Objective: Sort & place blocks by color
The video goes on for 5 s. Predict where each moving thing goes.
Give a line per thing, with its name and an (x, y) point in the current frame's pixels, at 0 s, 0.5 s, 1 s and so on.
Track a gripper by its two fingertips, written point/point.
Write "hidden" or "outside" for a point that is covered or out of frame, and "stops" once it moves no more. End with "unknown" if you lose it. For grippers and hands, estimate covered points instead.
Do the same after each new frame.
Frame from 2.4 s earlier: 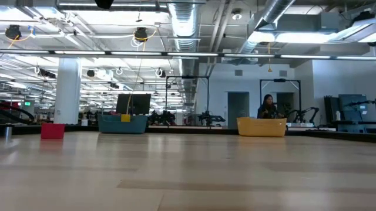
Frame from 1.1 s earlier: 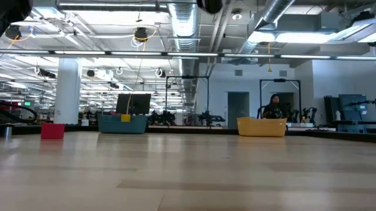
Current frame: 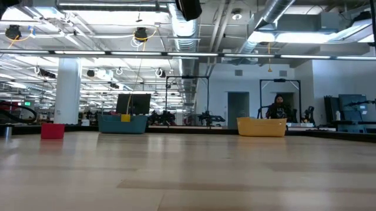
red block: (52, 131) (52, 131) (52, 131) (52, 131) (52, 131) (47, 130) (42, 130) stops
robot's left gripper: outside outside outside (24, 59)/(22, 53) (34, 67)/(33, 63) (39, 66)/(38, 63) (36, 68)/(36, 65) (36, 87)/(41, 86) (54, 100)/(67, 99) (39, 113)/(52, 116) (41, 120)/(51, 125)
robot's right gripper: outside (68, 6)/(87, 34) (62, 62)/(81, 76) (50, 82)/(75, 91) (52, 116)/(72, 118) (48, 122)/(63, 120) (46, 125)/(62, 124) (82, 80)/(90, 91) (137, 77)/(139, 83) (175, 72)/(176, 74) (177, 55)/(178, 56)

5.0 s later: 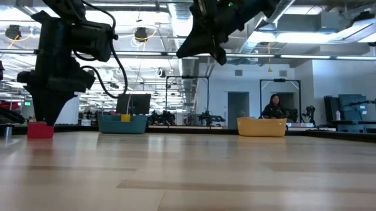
red block: (41, 131) (41, 131) (68, 110) (24, 53) hidden hidden hidden hidden hidden hidden hidden
robot's left gripper: (41, 120)/(51, 125) (35, 134)/(41, 137) (66, 116)/(66, 117) (31, 68)/(20, 62) outside outside outside outside outside outside outside
robot's right gripper: (177, 55)/(178, 56) (174, 44)/(174, 44) (169, 29)/(169, 30) (164, 7)/(165, 8) outside outside outside outside outside outside outside

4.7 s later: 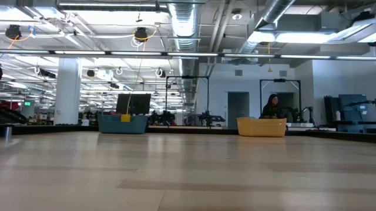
robot's left gripper: outside outside outside (113, 9)/(113, 9) (99, 13)/(99, 13) (95, 25)/(95, 25) (101, 38)/(101, 38) (101, 40)/(101, 40) (101, 49)/(101, 49) stops
robot's right gripper: outside outside outside outside (300, 5)/(299, 6) (308, 8)/(307, 9) (303, 25)/(302, 26) (303, 21)/(301, 22) (301, 21)/(301, 22) (301, 24)/(300, 25) (299, 42)/(298, 43)

